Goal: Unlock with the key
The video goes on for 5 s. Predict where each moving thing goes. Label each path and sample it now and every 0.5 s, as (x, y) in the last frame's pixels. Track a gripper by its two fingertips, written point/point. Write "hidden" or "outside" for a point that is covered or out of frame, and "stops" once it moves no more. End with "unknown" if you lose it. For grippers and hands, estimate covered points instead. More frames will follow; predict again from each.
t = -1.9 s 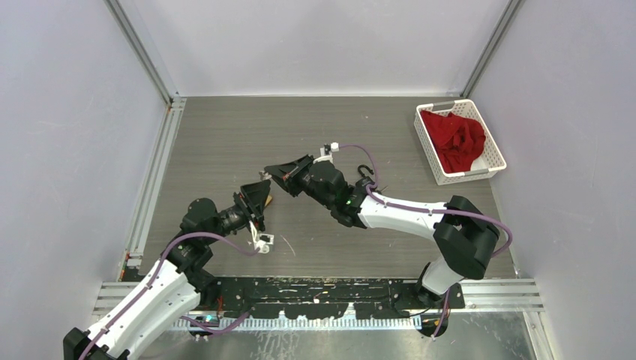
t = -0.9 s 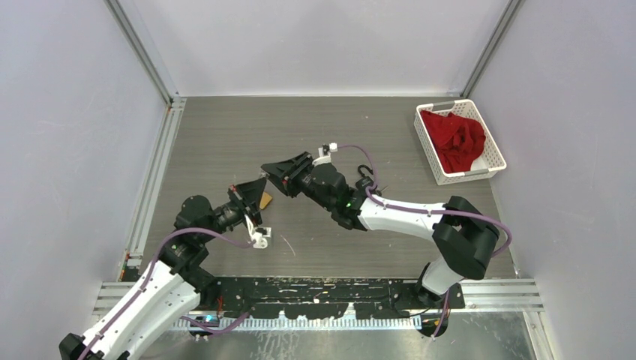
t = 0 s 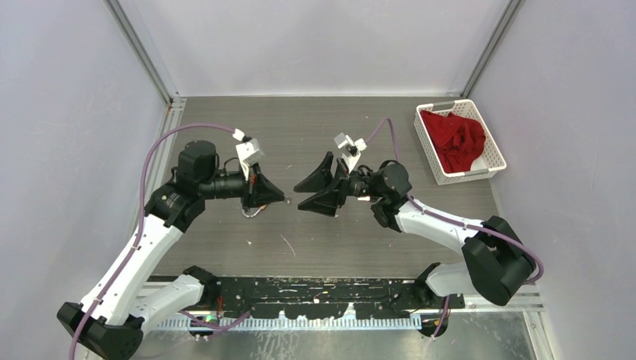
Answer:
robot's right gripper: (298, 204)/(294, 187) (293, 198)/(291, 191) (290, 196)/(289, 192) (287, 191)/(286, 191) (287, 191)/(287, 191) (287, 198)/(287, 198) (286, 204)/(286, 203) (286, 207)/(286, 207) (285, 210)/(284, 201) (286, 200)/(285, 197) (289, 197)/(288, 191)

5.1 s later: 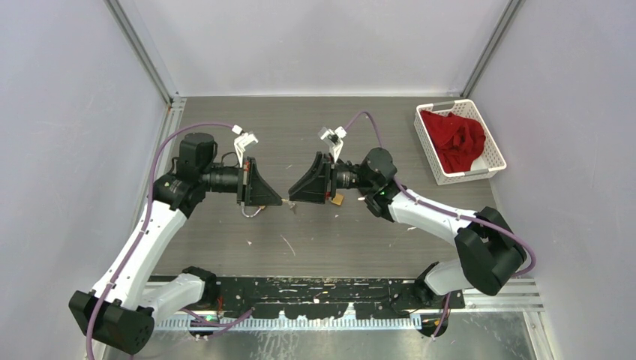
large brass padlock: (257, 206) (257, 206) (257, 206) (257, 206) (257, 206) (257, 206) hidden hidden (246, 233) (254, 249) hidden
silver keys on a ring: (290, 205) (288, 201) (290, 203) (292, 200) (309, 199) (322, 200) stops
robot's left gripper: (282, 200)/(282, 200) (282, 198)/(282, 199) (282, 197)/(282, 197) (274, 192)/(281, 203) (242, 199)/(257, 213) (249, 208)/(257, 223) (252, 212)/(254, 218) (248, 213)/(249, 214) (251, 214)/(251, 215) (254, 193)/(261, 221) (254, 248)/(249, 271)
robot's right gripper: (289, 196)/(288, 191) (290, 196)/(289, 192) (290, 196)/(290, 194) (292, 195)/(292, 195) (310, 194)/(310, 194) (320, 193)/(320, 193) stops

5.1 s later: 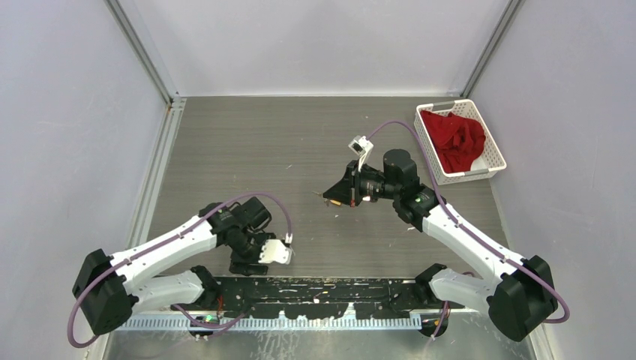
robot's left gripper: (254, 255)/(249, 275) (255, 260)/(252, 269) (254, 253)/(246, 266) (250, 250)/(245, 258) (250, 245)/(250, 246) (255, 236)/(254, 237) (259, 228)/(259, 229) (259, 222)/(259, 223) (261, 214)/(260, 221) (264, 211)/(262, 229) (274, 212)/(271, 228)

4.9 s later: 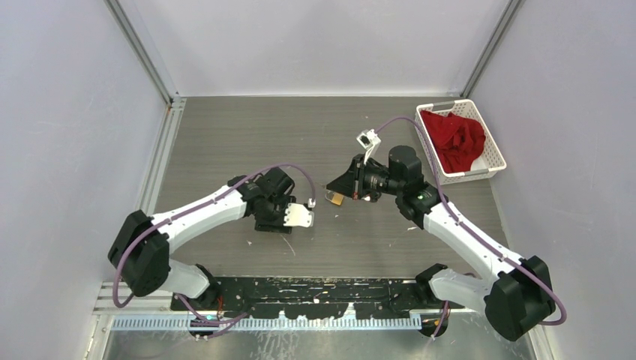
large brass padlock: hidden hidden hidden hidden (252, 168) (263, 176) (275, 186) (283, 190) (281, 175) (280, 167) (279, 165)
silver keys on a ring: (326, 191) (335, 192) (343, 193) (338, 190) (327, 186) (327, 195) (327, 203) (327, 208) (319, 195) (315, 186) (315, 181)
robot's left gripper: (273, 211)/(271, 228) (274, 217)/(271, 230) (274, 222)/(272, 227) (274, 223)/(273, 226) (259, 166)/(259, 169) (273, 167)/(272, 170) (291, 195)/(288, 198) (296, 191)/(293, 194) (293, 164)/(291, 166) stops
robot's right gripper: (328, 185)/(328, 185) (343, 188)/(344, 188) (346, 189)/(346, 189) (346, 190)/(346, 190) (329, 185)/(329, 185) (320, 185)/(320, 185) (330, 200)/(330, 199) (333, 205)/(333, 205) (322, 186)/(322, 186) (320, 181)/(320, 180) (320, 177)/(320, 177)

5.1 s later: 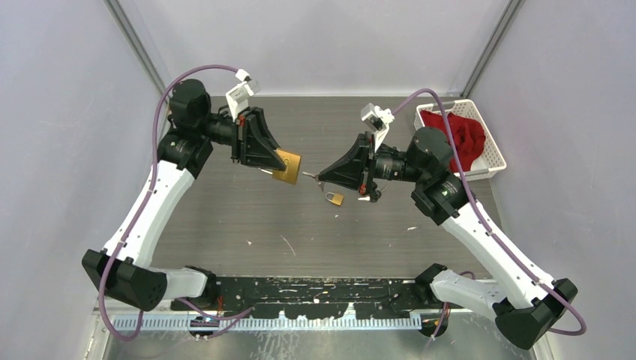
silver keys on a ring: (315, 179) (312, 174) (310, 171) stops
robot's right gripper: (319, 175)/(319, 175) (317, 170)/(317, 170) (312, 166)/(312, 165) stops

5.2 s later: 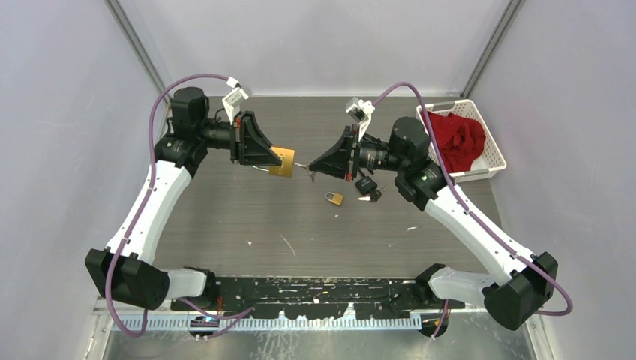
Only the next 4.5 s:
silver keys on a ring: (306, 169) (306, 169) (306, 169) (304, 169) (302, 168) (298, 172) (291, 172) (285, 172) (289, 177) (290, 178)
robot's right gripper: (309, 166)/(310, 166) (308, 165)/(308, 165) (309, 166)/(309, 166) (306, 166)/(306, 166) (304, 165)/(304, 165) (297, 165)/(297, 165) (287, 168)/(287, 167) (283, 166)/(283, 166) (292, 170)/(291, 162) (282, 170)/(283, 164)

